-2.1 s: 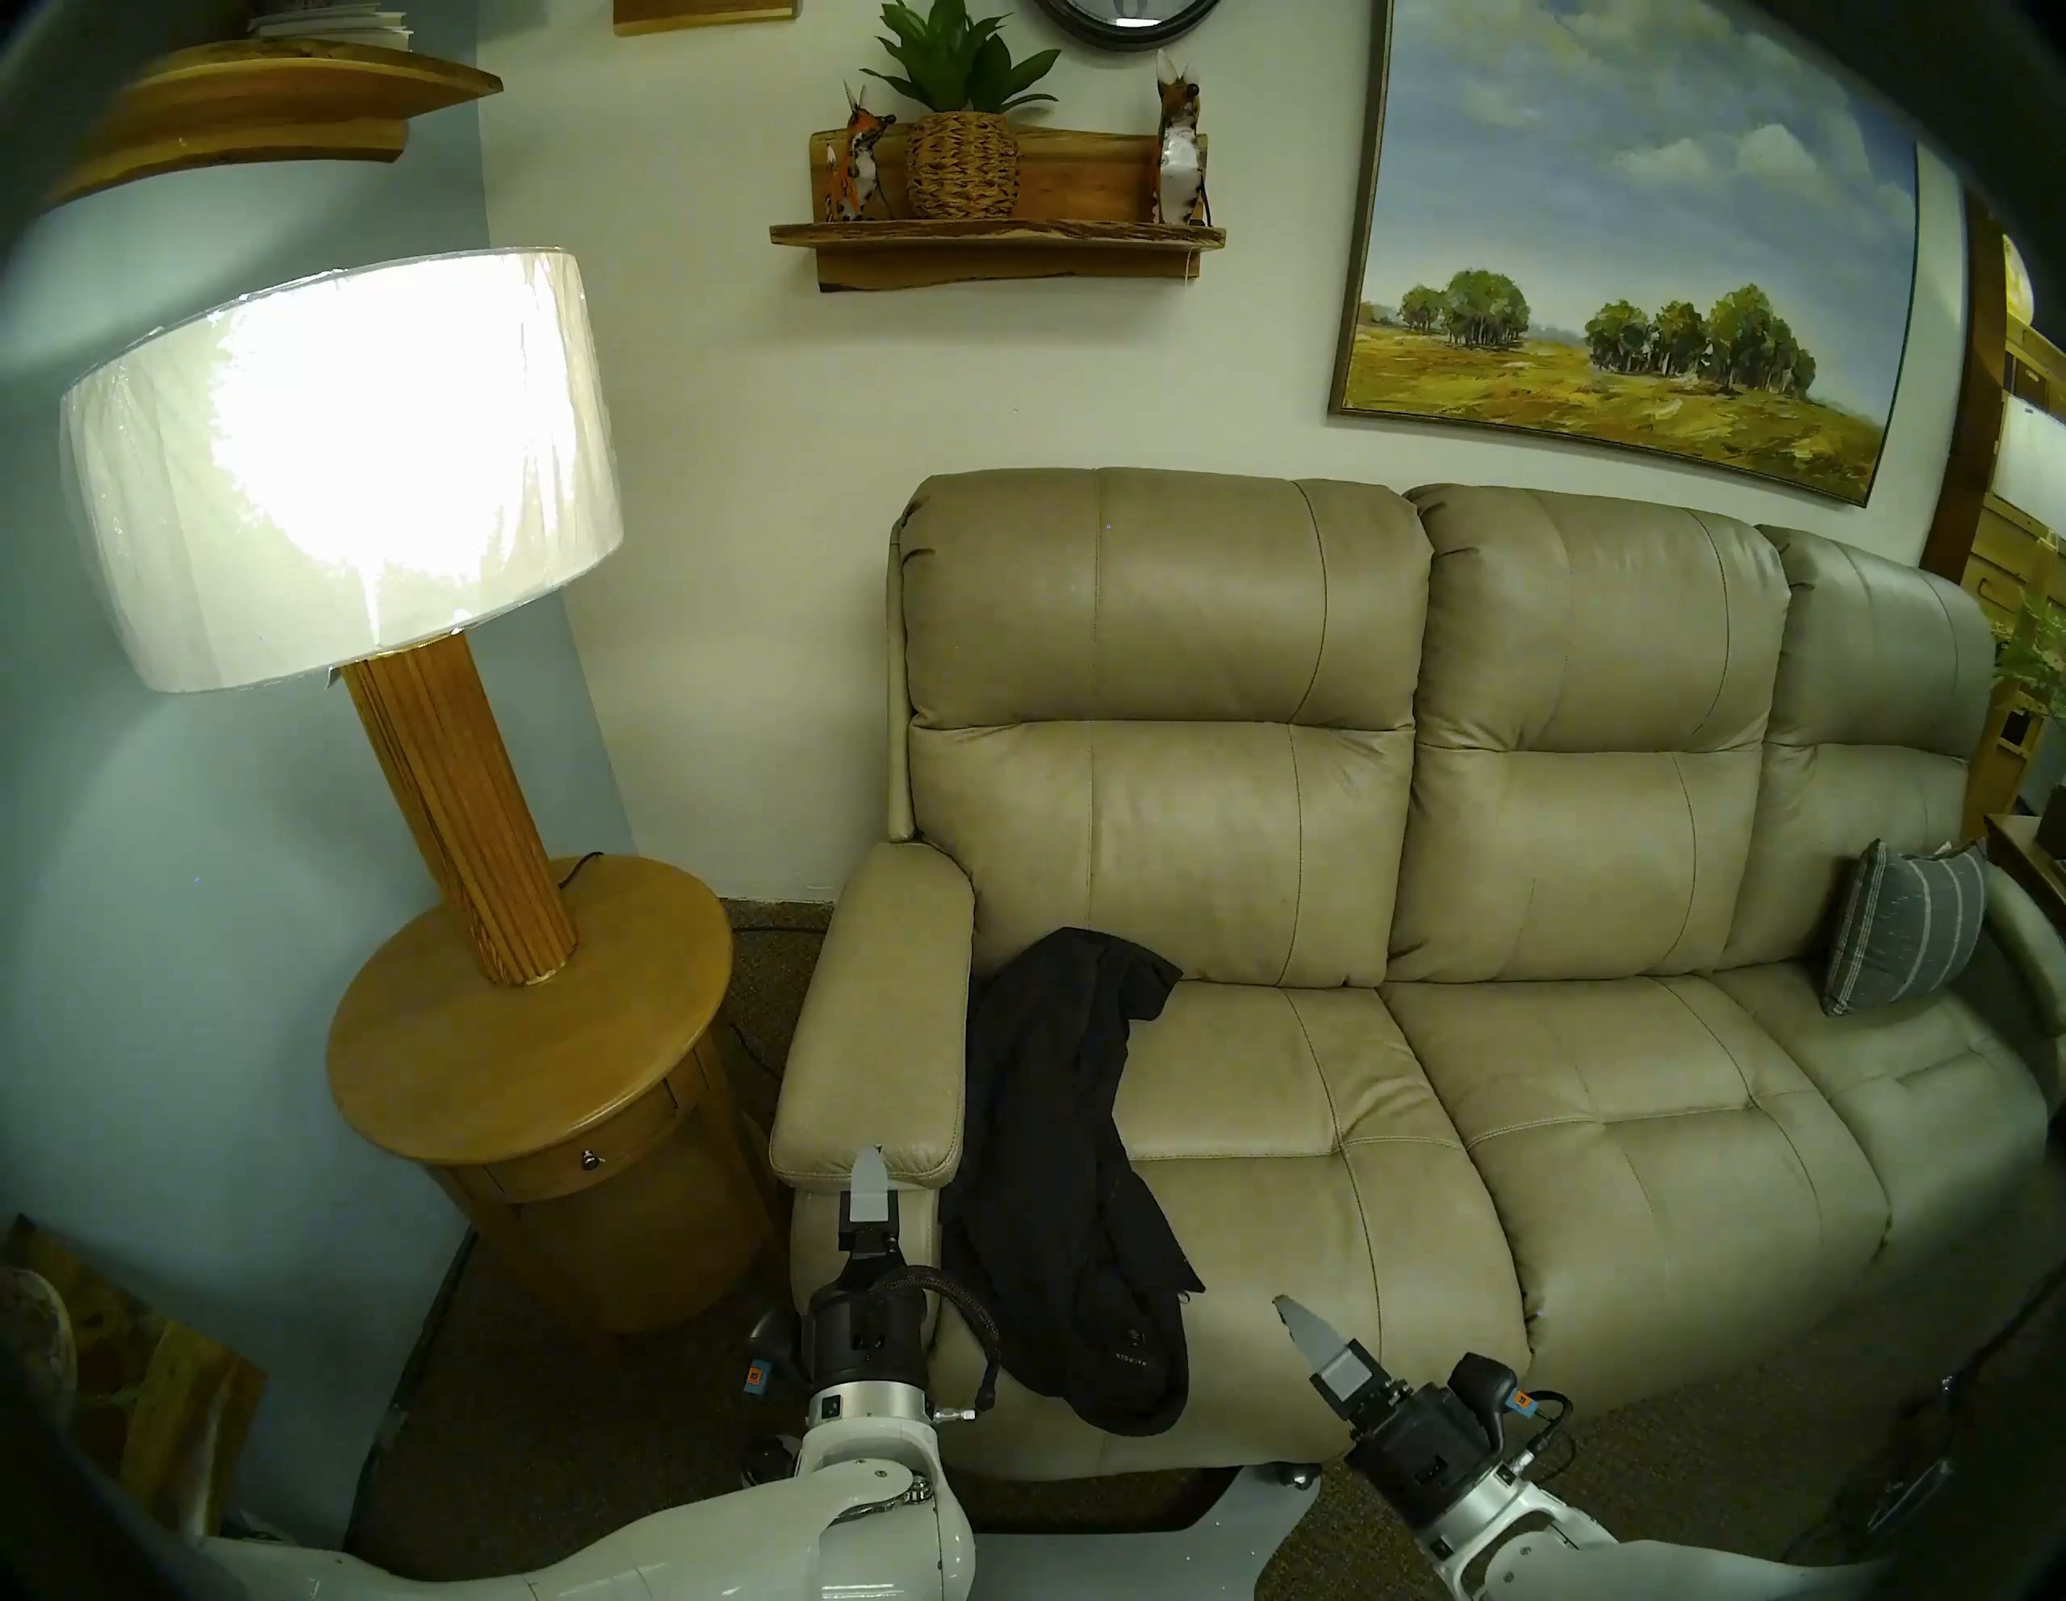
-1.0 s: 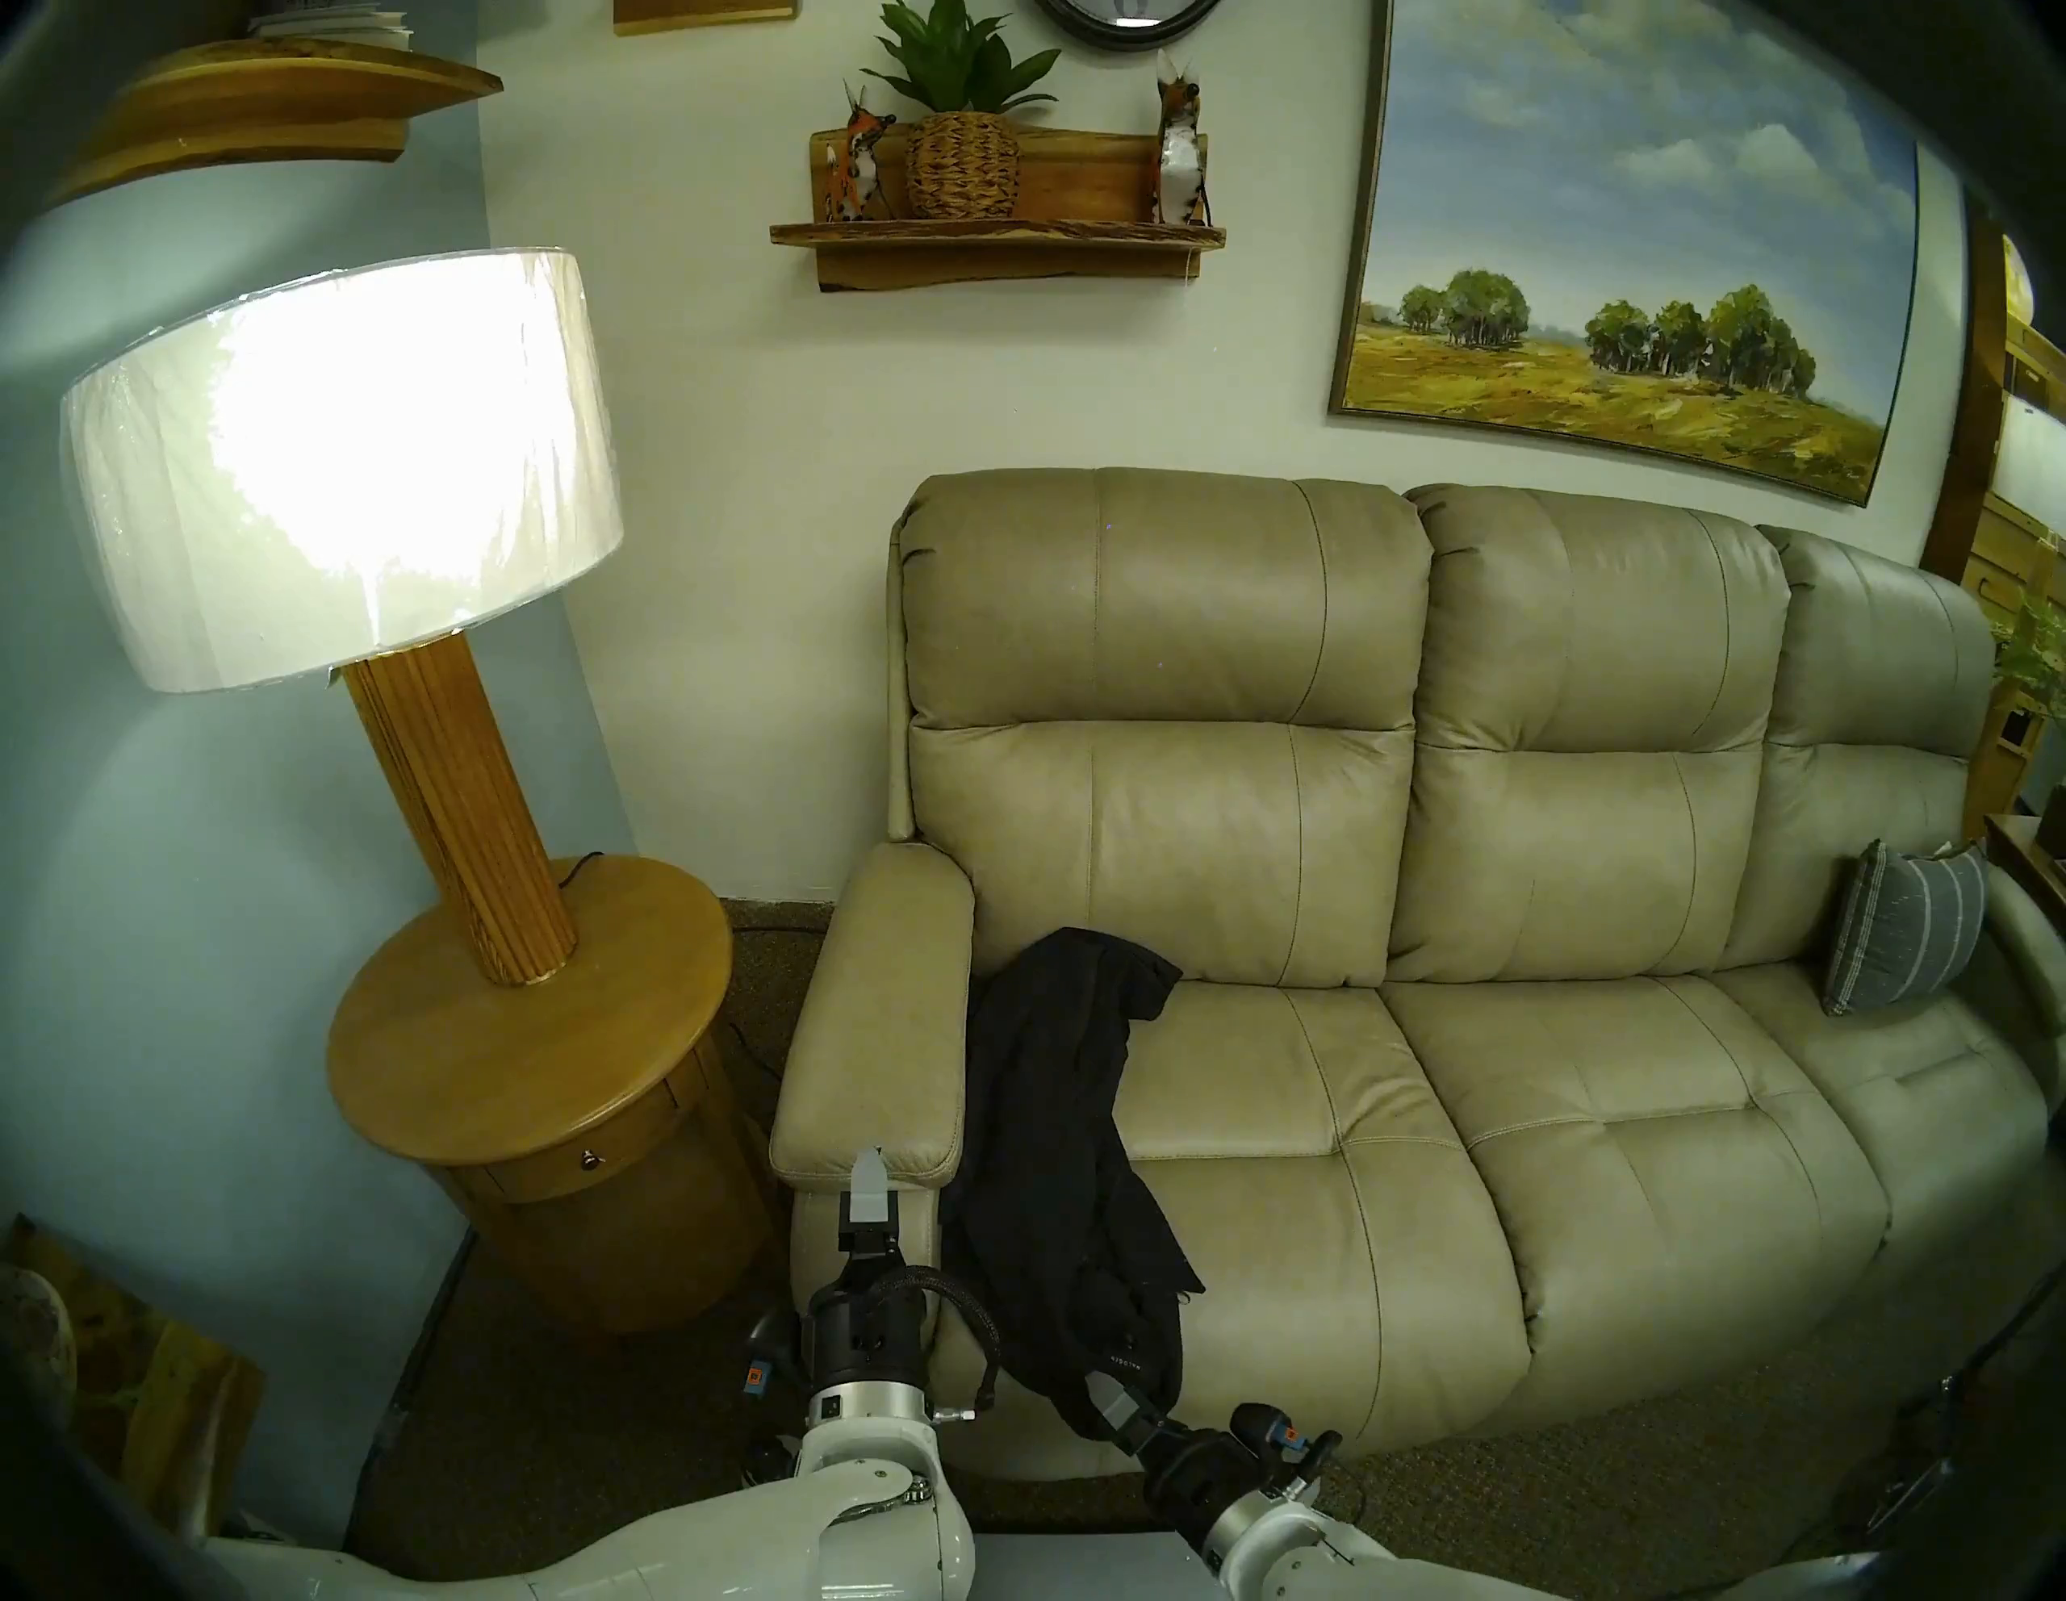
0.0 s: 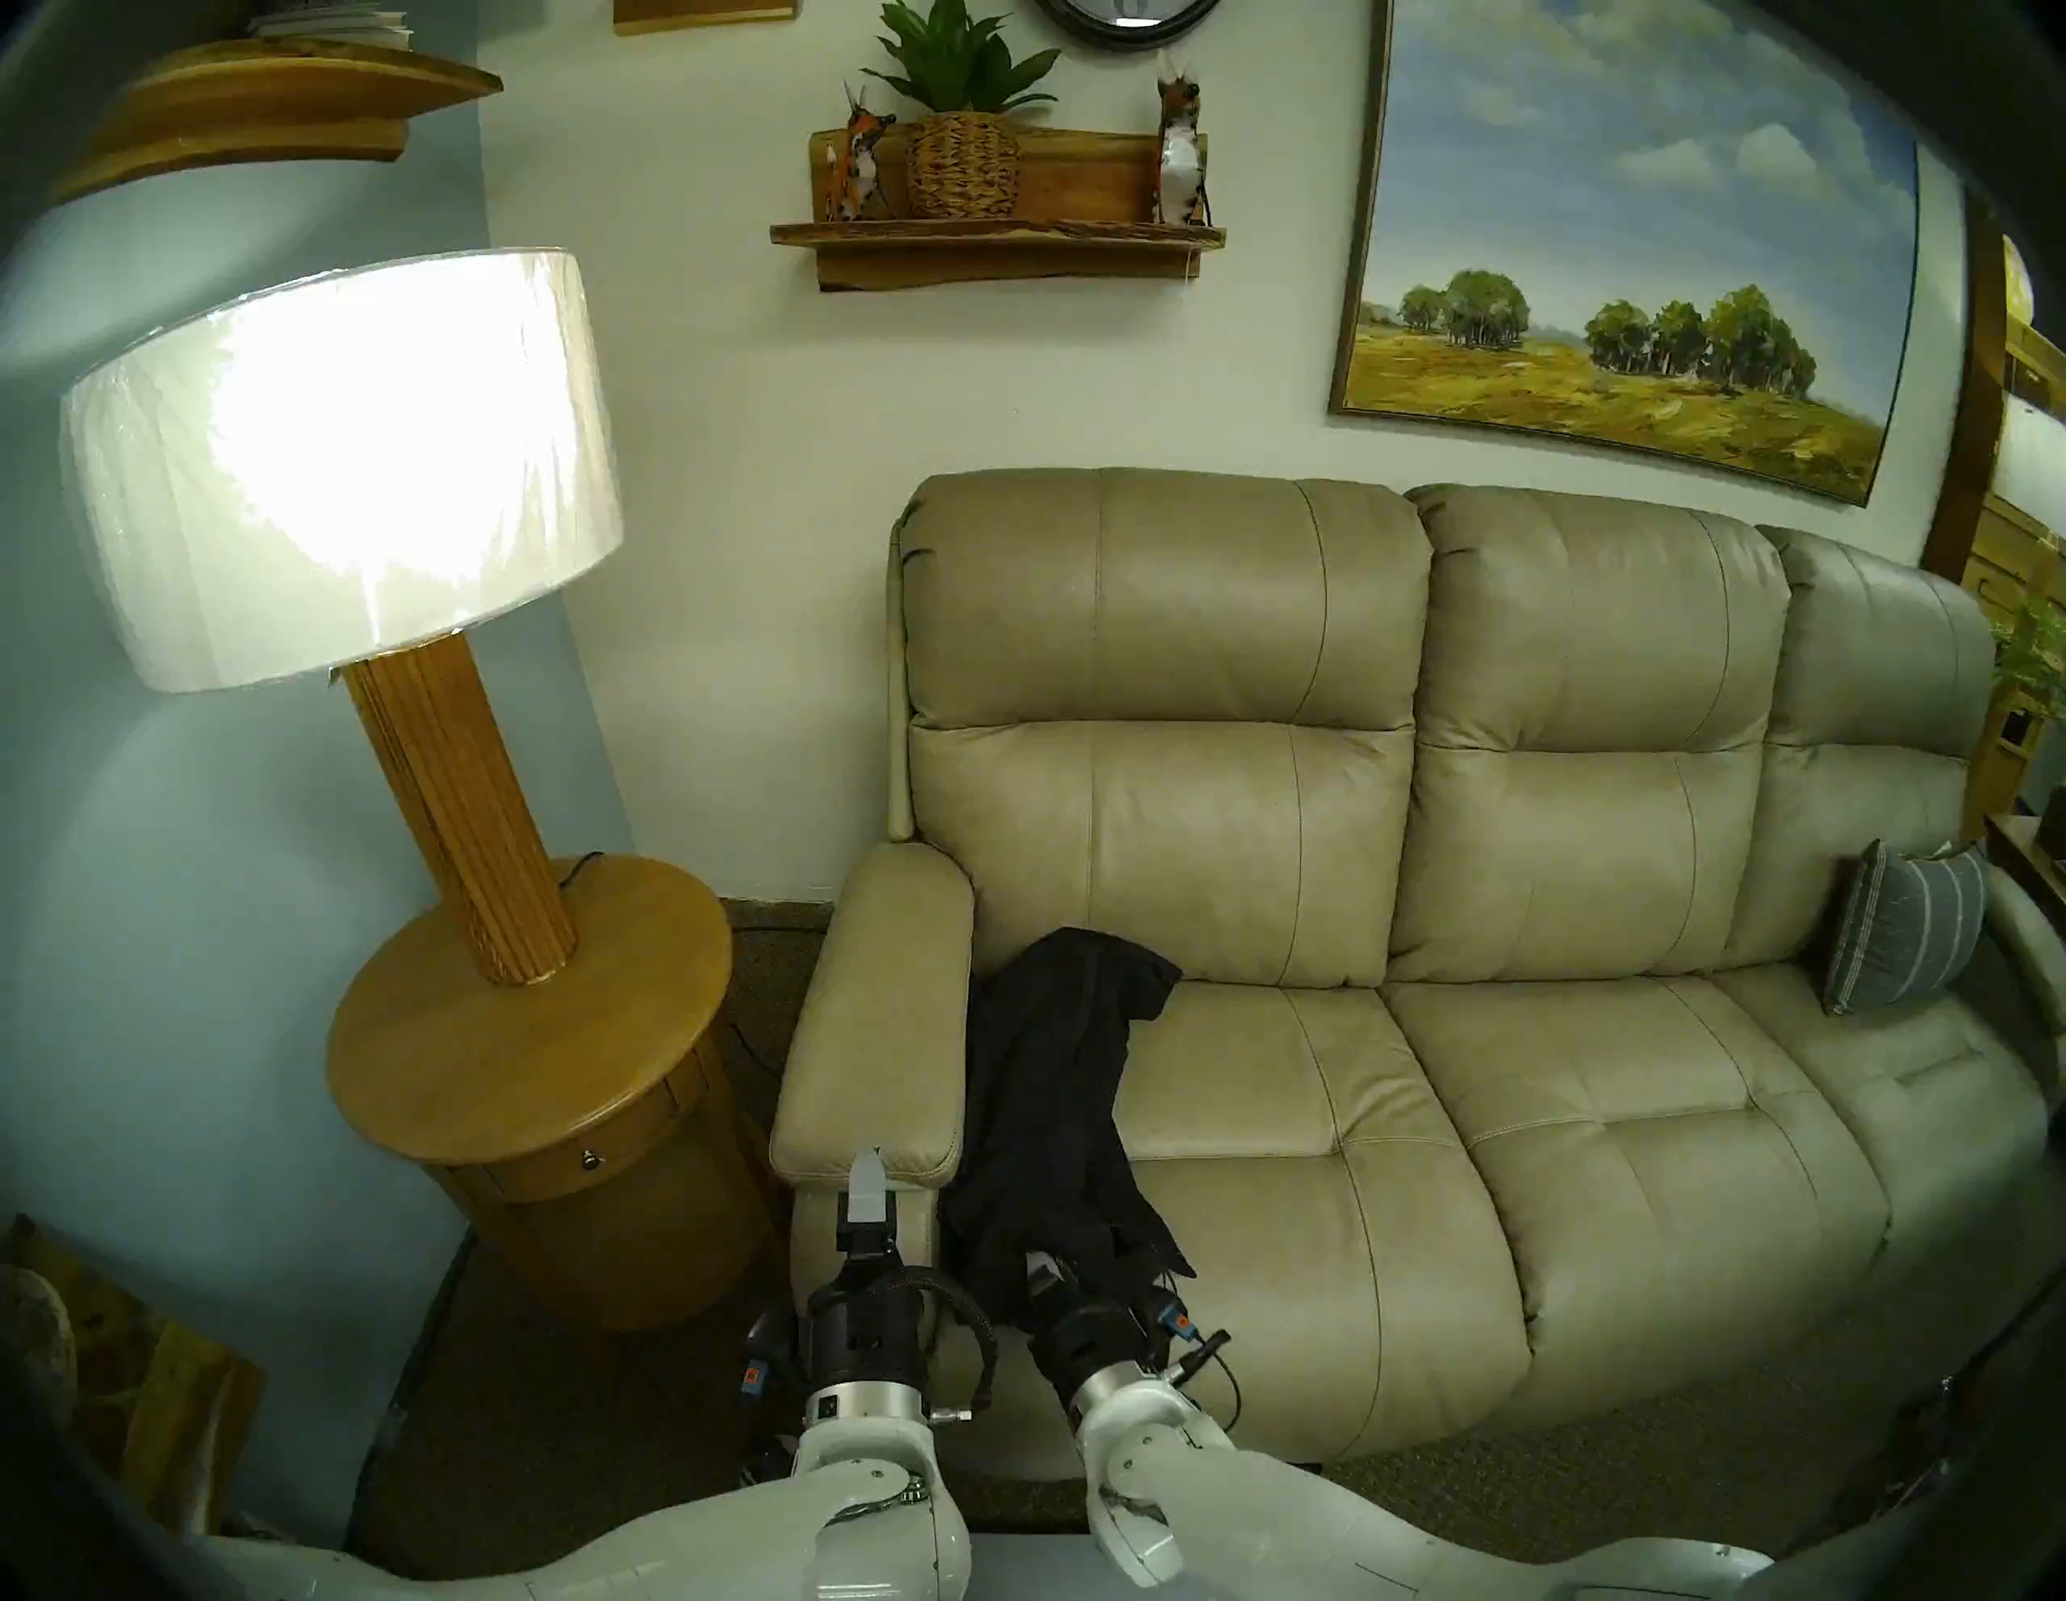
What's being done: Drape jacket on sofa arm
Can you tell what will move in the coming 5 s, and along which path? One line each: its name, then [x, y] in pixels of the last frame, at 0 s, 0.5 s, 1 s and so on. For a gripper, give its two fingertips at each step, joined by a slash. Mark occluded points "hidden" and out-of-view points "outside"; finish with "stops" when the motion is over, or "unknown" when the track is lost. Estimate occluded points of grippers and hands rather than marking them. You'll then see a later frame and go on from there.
black jacket: [1052, 1139] [1026, 1086] [996, 1052] [969, 1053] [953, 1072] stops
robot's left gripper: [862, 1204]/[861, 1144] [830, 1214]/[830, 1155] [816, 1223]/[816, 1163] [818, 1239]/[817, 1178] [827, 1254]/[825, 1193] [855, 1222]/[852, 1162] [860, 1210]/[857, 1150] stops
robot's right gripper: [1031, 1252]/[1028, 1247] [952, 1074]/[949, 1071] [837, 1019]/[834, 1018] [755, 1032]/[742, 1027] [697, 1080]/[612, 1071] [717, 979]/[641, 950] [924, 949]/[869, 909] [1100, 1052]/[1051, 1014] [1206, 1218]/[1155, 1187] [1190, 1312]/[1146, 1290] [1133, 1342]/[1115, 1316]

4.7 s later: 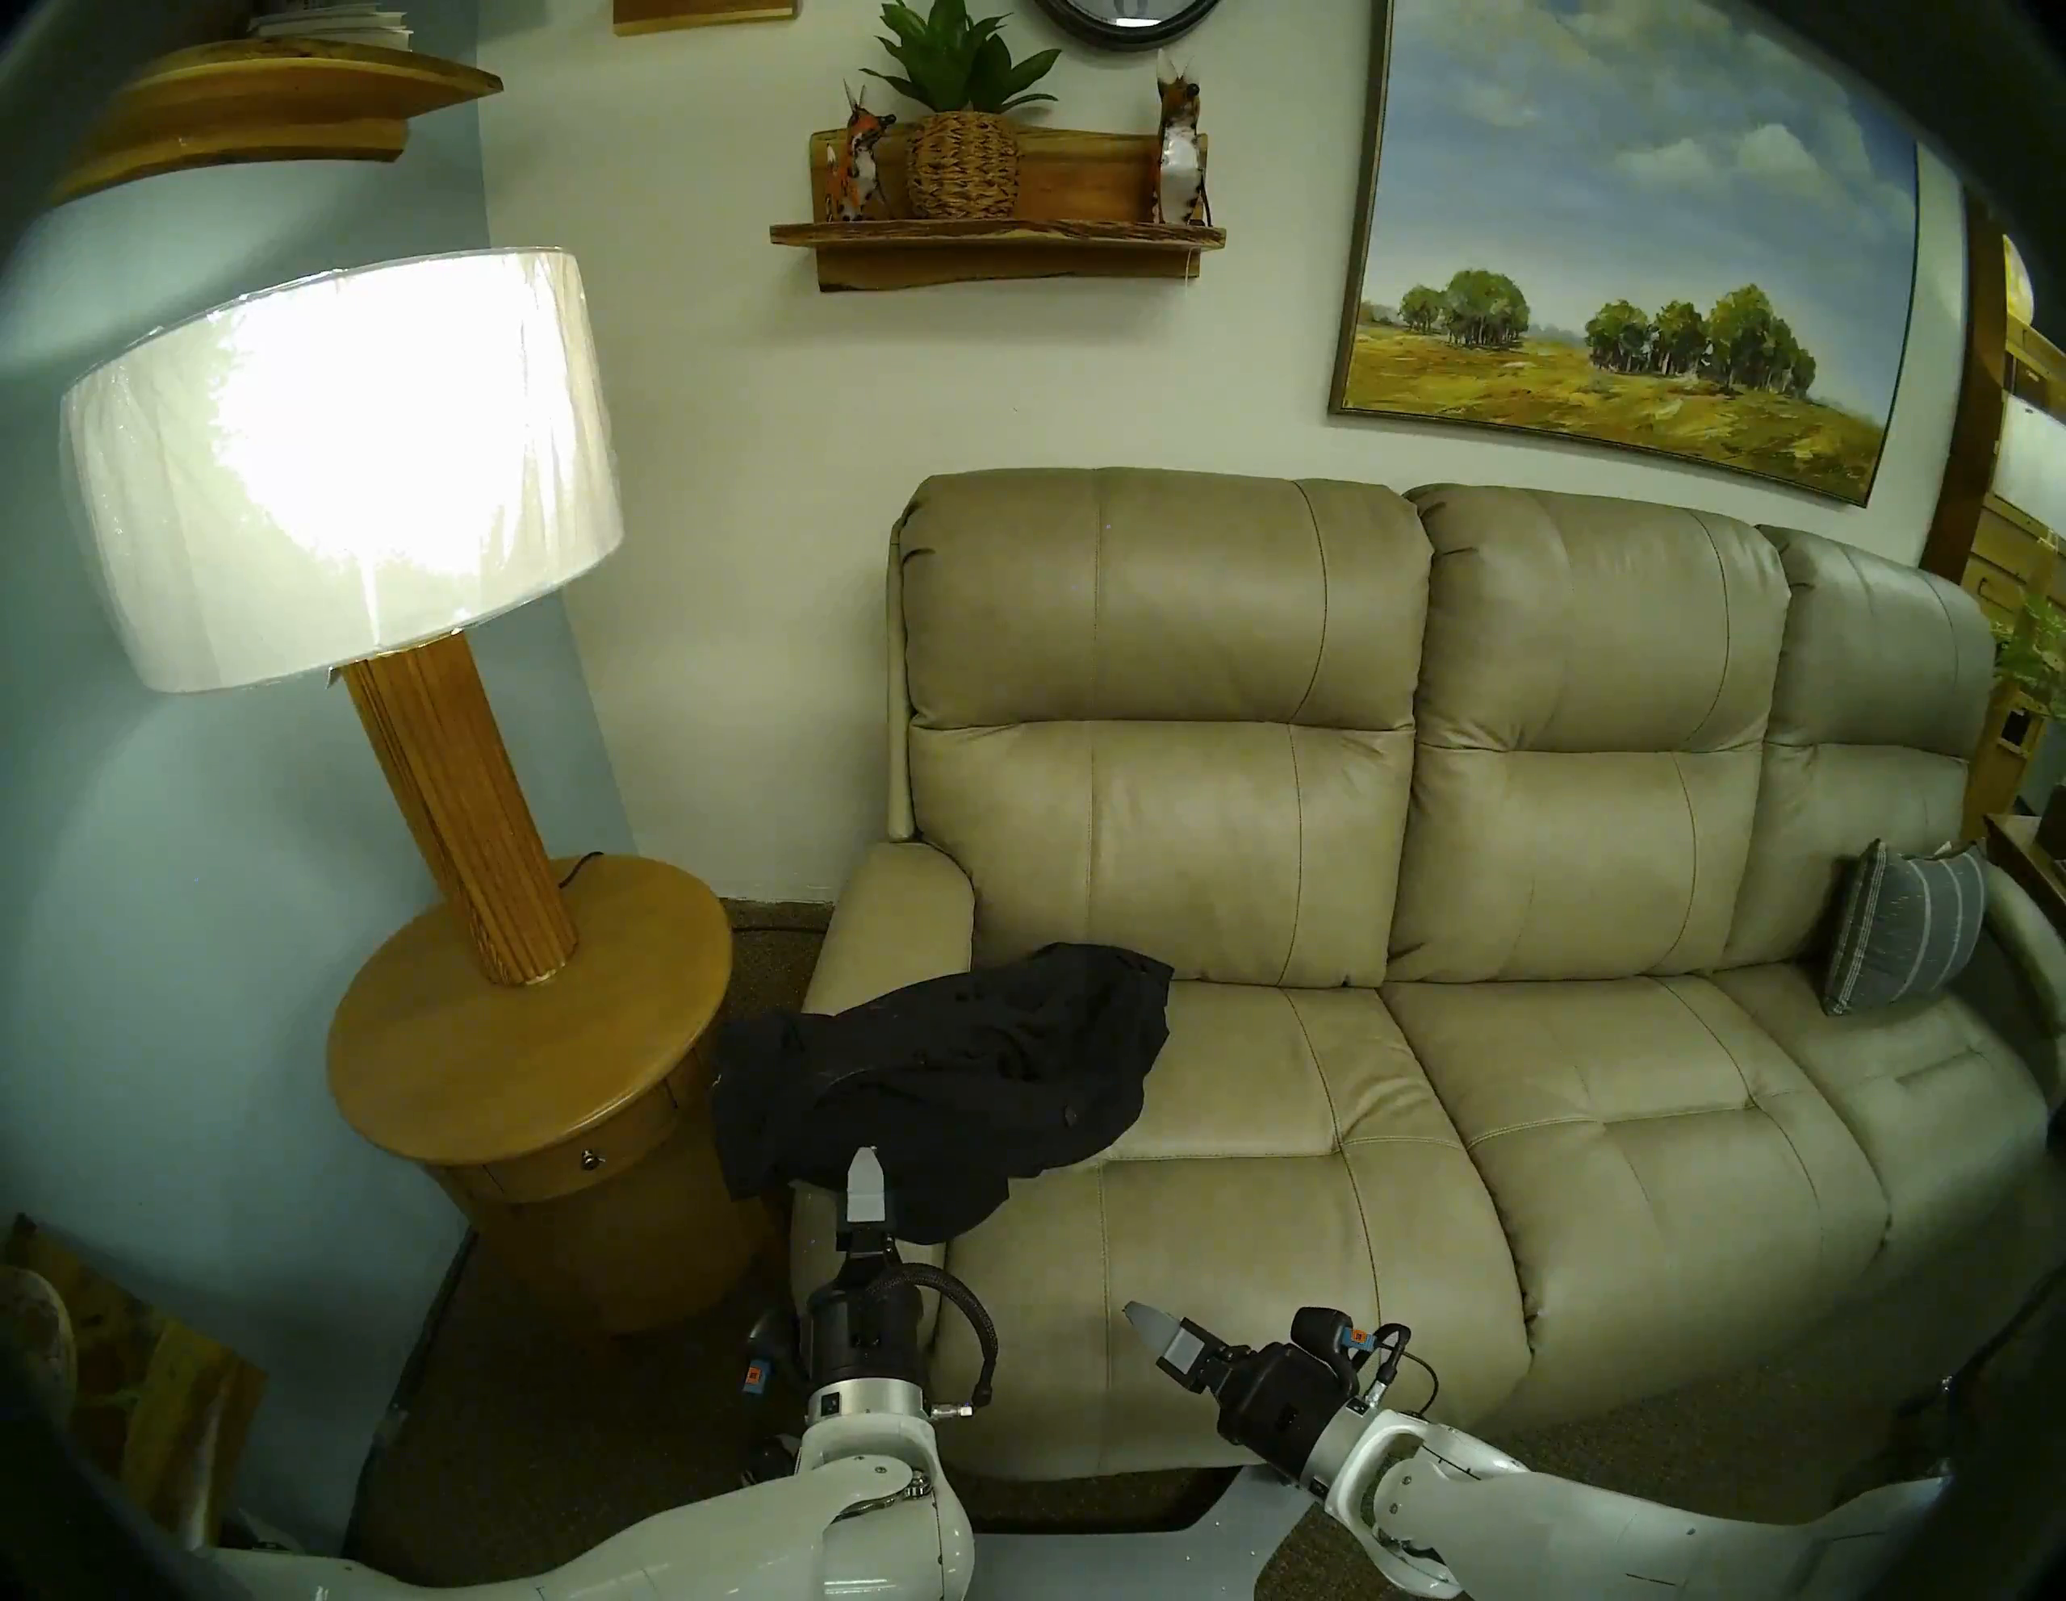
robot's left gripper: [860, 1206]/[859, 1146] [851, 1184]/[847, 1123] [849, 1110]/[828, 1044] [854, 1057]/[821, 990] [840, 994]/[839, 991] [751, 982]/[749, 979] [657, 1018]/[655, 1016] [738, 998]/[699, 943] [753, 1012]/[718, 957] [755, 1023]/[718, 966] [879, 1084]/[850, 1024]
robot's right gripper: [1163, 1322]/[1127, 1300] [1133, 1350]/[1126, 1320] [1145, 1366]/[1157, 1331] [1132, 1360]/[1150, 1325] [1121, 1347]/[1143, 1311] [1113, 1357]/[1138, 1324] [1116, 1374]/[1143, 1342] [1114, 1381]/[1140, 1354] [1123, 1359]/[1154, 1336] [1114, 1372]/[1150, 1354] [1127, 1353]/[1164, 1335]

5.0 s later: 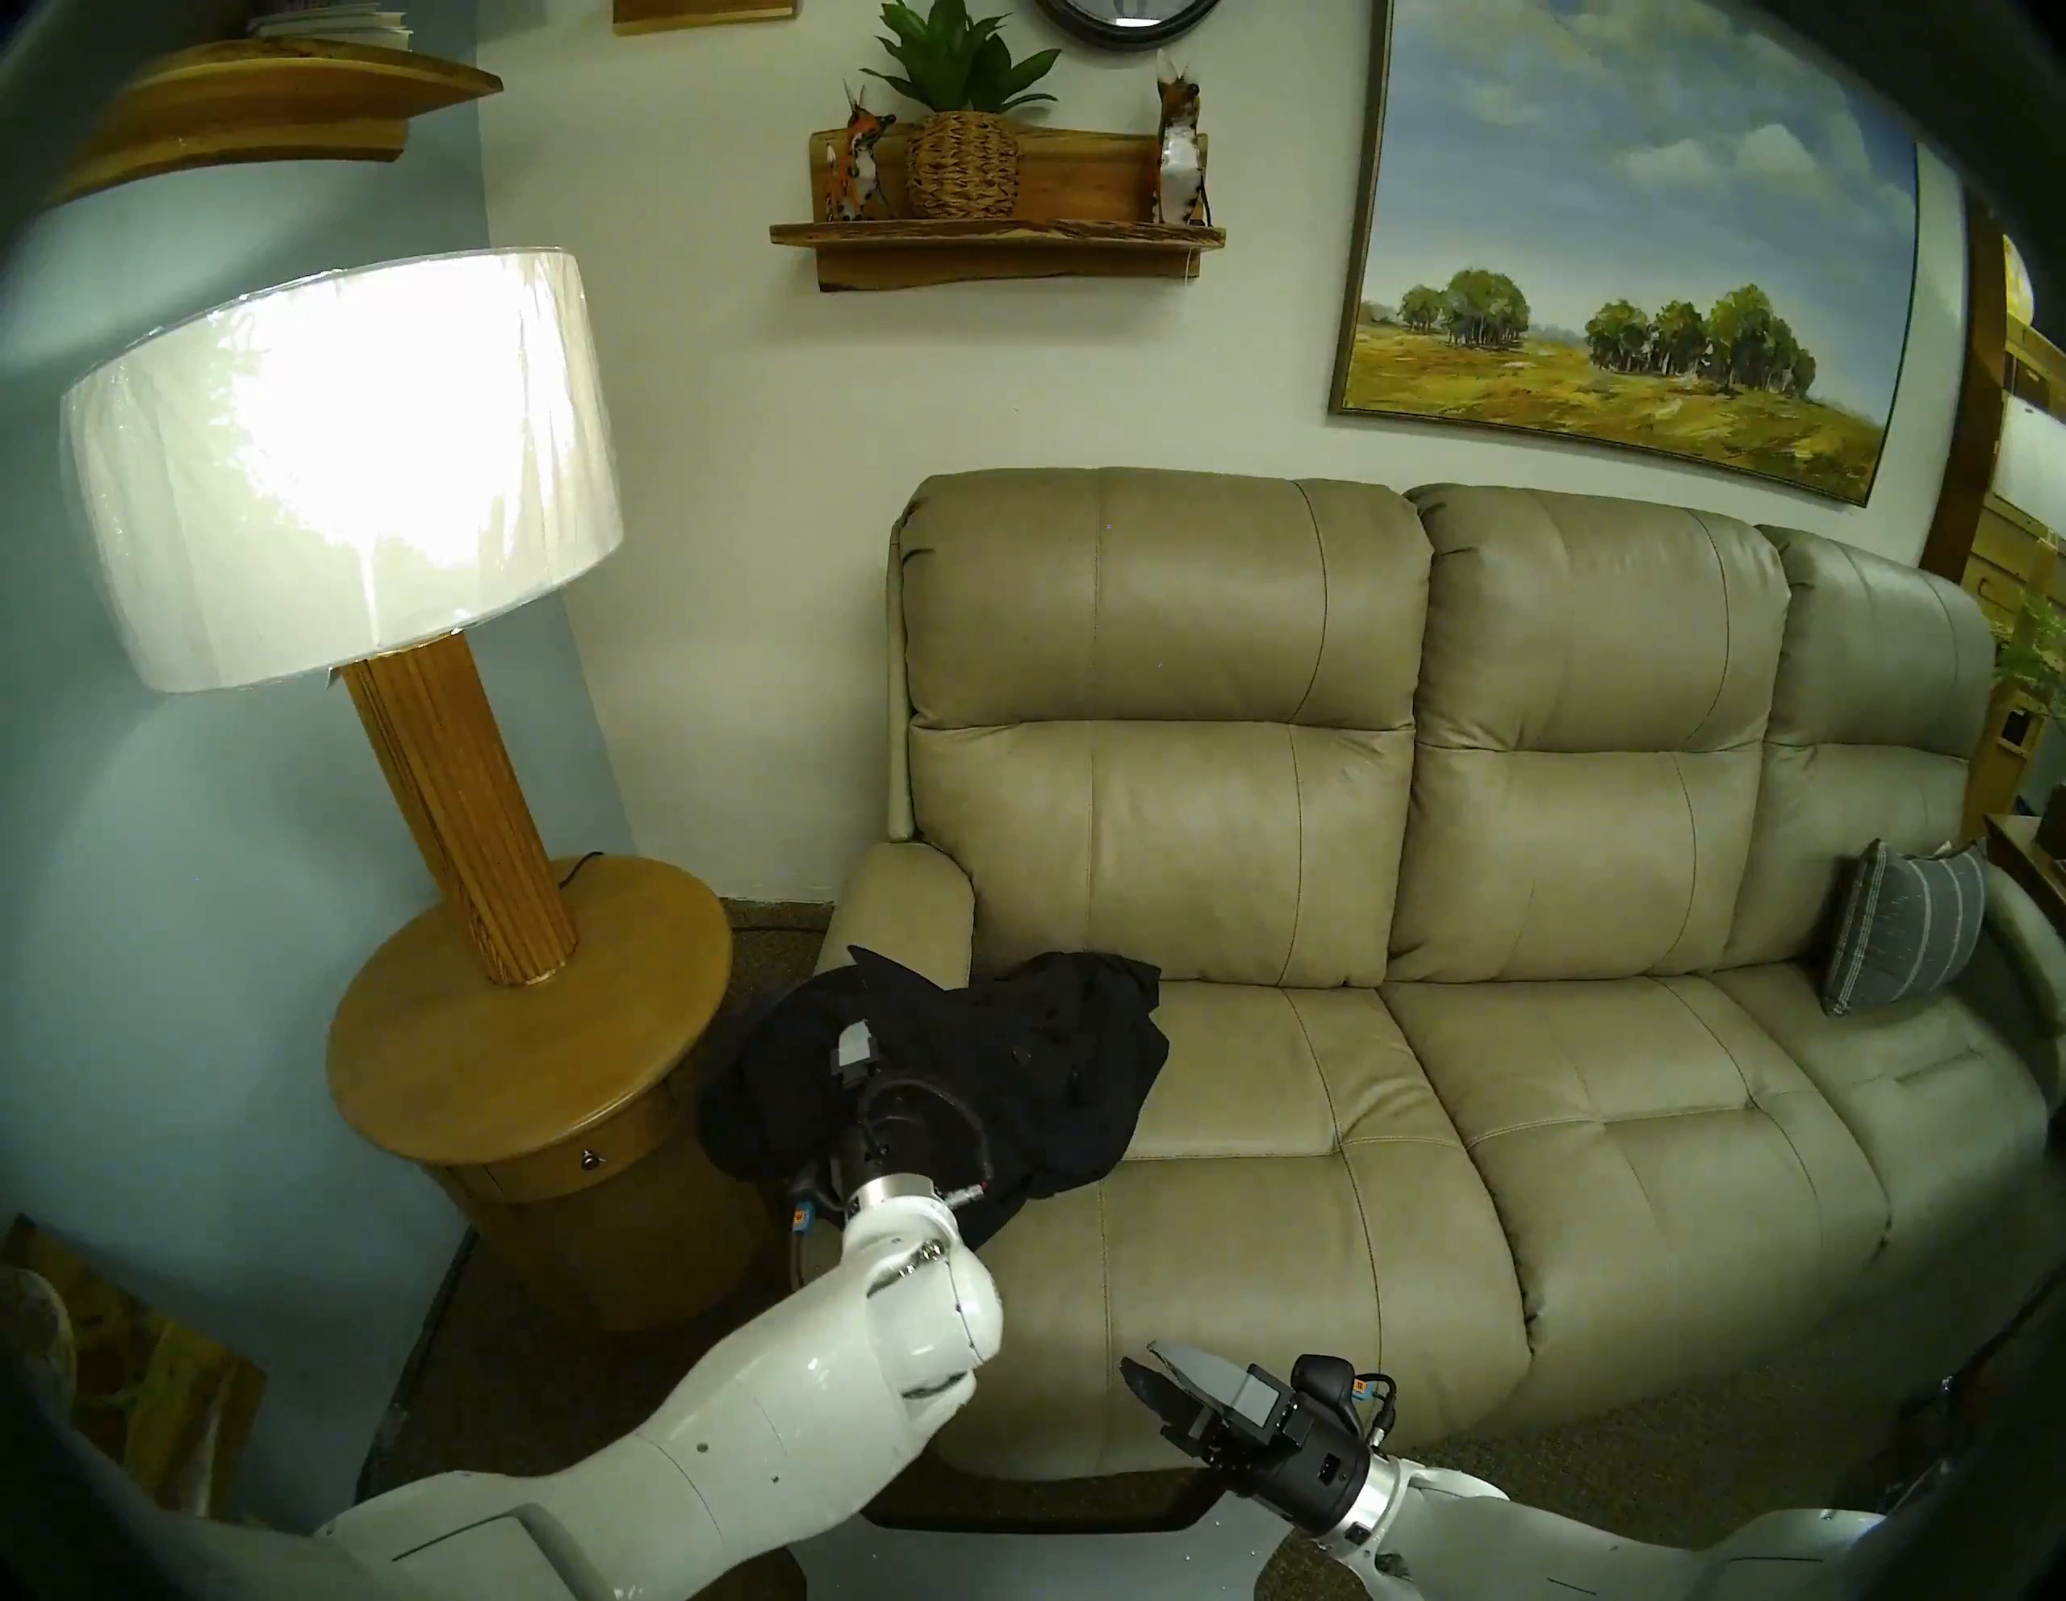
black jacket: [939, 1085] [946, 1094] [943, 1097] [943, 1094] [945, 1084] [945, 1044] [928, 1008] stops
robot's left gripper: [879, 1084]/[850, 1024] [895, 1119]/[869, 1059] [973, 1208]/[945, 1137] [991, 1218]/[974, 1144] [977, 1148]/[951, 1077] [948, 999]/[942, 987] [811, 941]/[804, 931] [790, 926]/[784, 916] [872, 896]/[838, 834] [930, 969]/[899, 908] [978, 1076]/[957, 1014]
robot's right gripper: [1127, 1353]/[1164, 1335] [1159, 1347]/[1193, 1329] stops

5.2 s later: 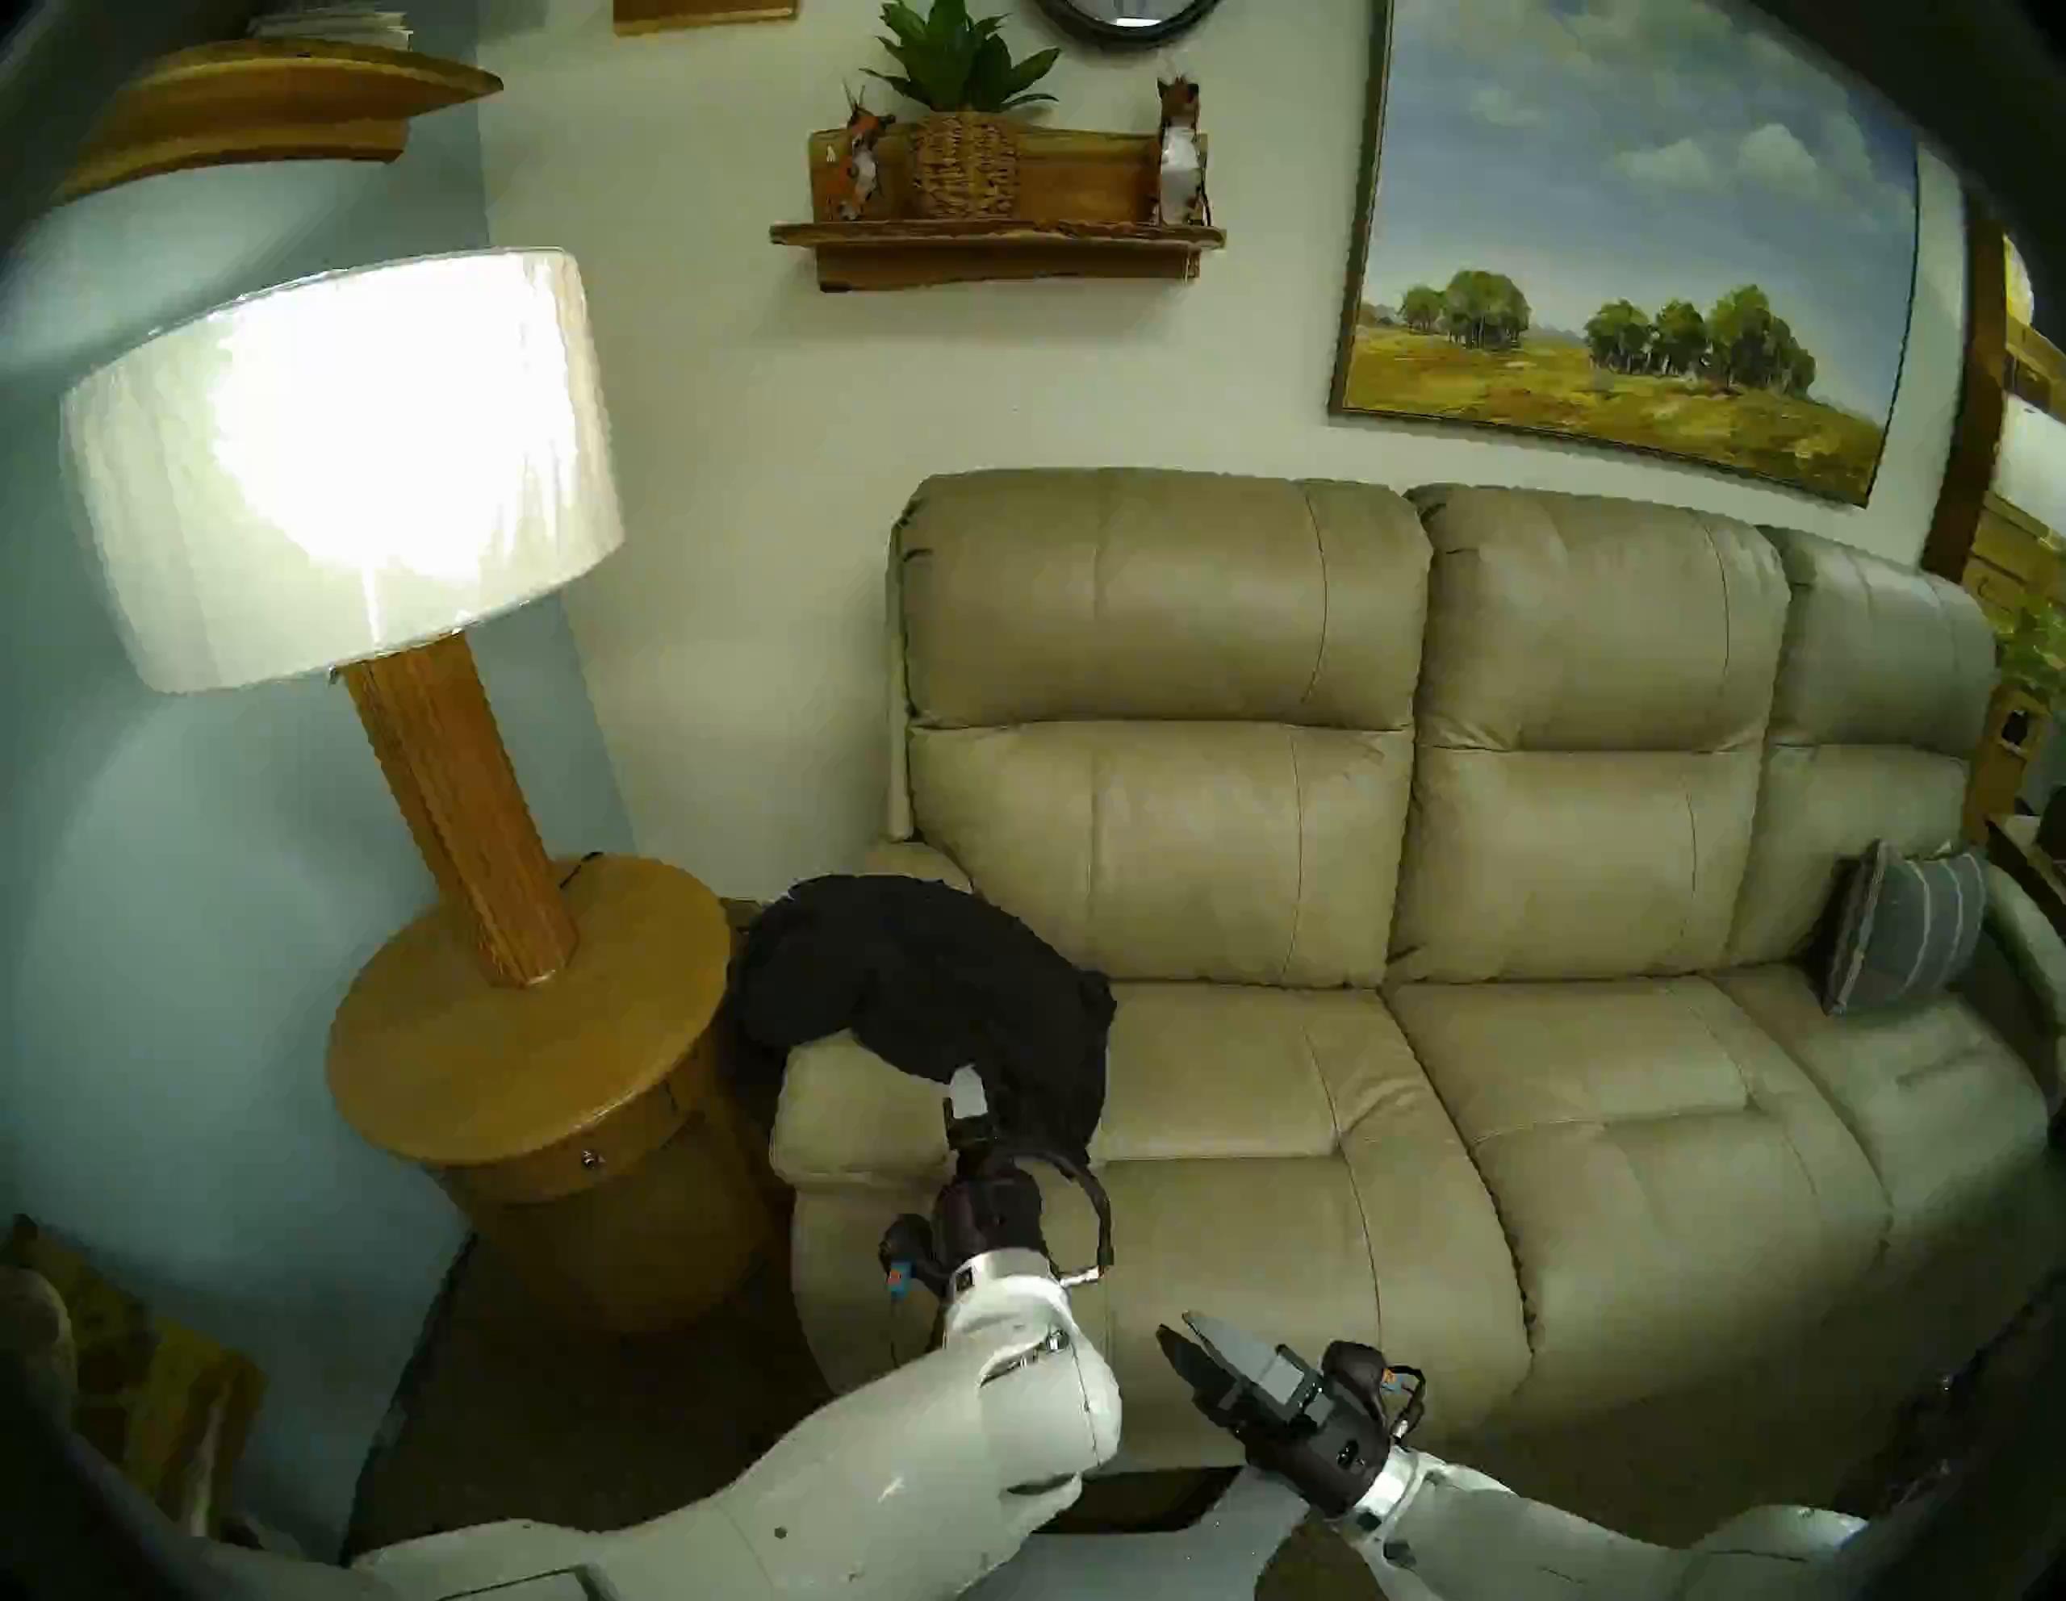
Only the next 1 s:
robot's left gripper: [975, 1131]/[959, 1067] [938, 1197]/[937, 1134] [914, 1204]/[918, 1146]
robot's right gripper: [1166, 1322]/[1199, 1308] [1165, 1254]/[1180, 1235] [1171, 1241]/[1179, 1214]

